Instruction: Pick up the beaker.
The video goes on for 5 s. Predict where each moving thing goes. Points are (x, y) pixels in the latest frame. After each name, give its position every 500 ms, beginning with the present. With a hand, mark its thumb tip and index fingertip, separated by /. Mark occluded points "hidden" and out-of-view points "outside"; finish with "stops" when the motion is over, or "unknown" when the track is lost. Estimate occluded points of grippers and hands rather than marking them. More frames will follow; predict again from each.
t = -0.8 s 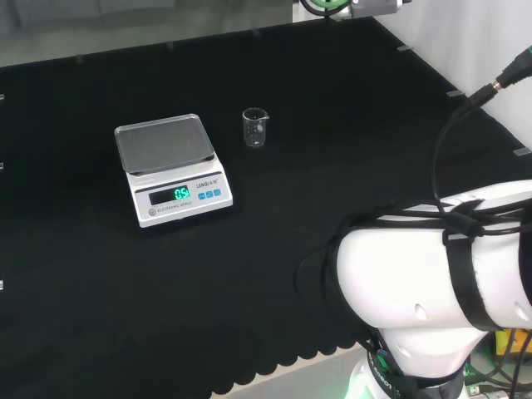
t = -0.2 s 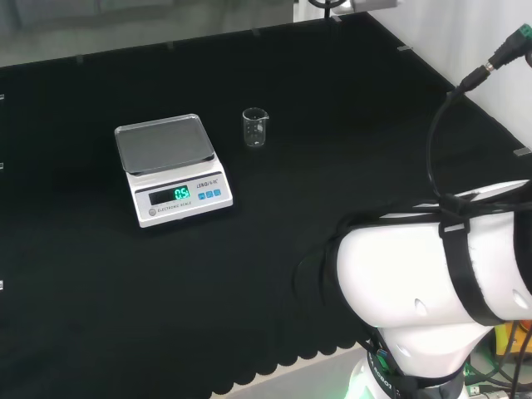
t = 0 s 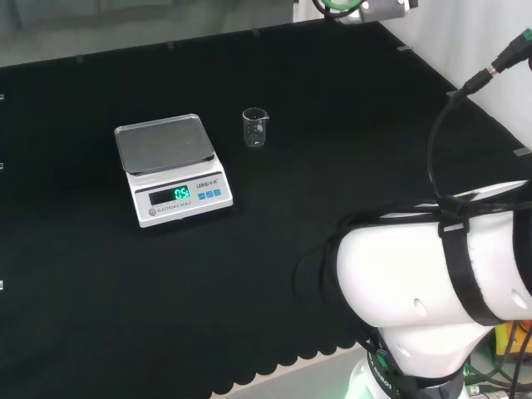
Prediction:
white and black robot hand: outside (282, 12)/(350, 37) (280, 24)/(343, 45) (265, 35)/(325, 51) (242, 42)/(300, 57) (231, 59)/(289, 71) (234, 79)/(292, 89) (232, 99)/(288, 106) (228, 115)/(282, 120) (230, 128)/(278, 128) (237, 135)/(274, 131)

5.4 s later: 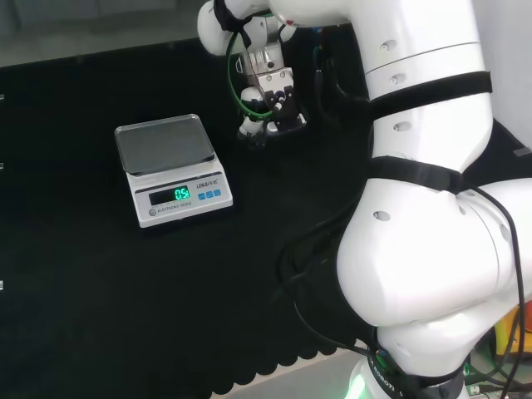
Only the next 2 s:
small clear glass beaker: (256, 129) (255, 125) (255, 119) (254, 106) (257, 95)
white and black robot hand: (242, 137)/(269, 132) (240, 131)/(266, 126) (239, 125)/(265, 116) (238, 111)/(263, 100) (239, 100)/(265, 87)

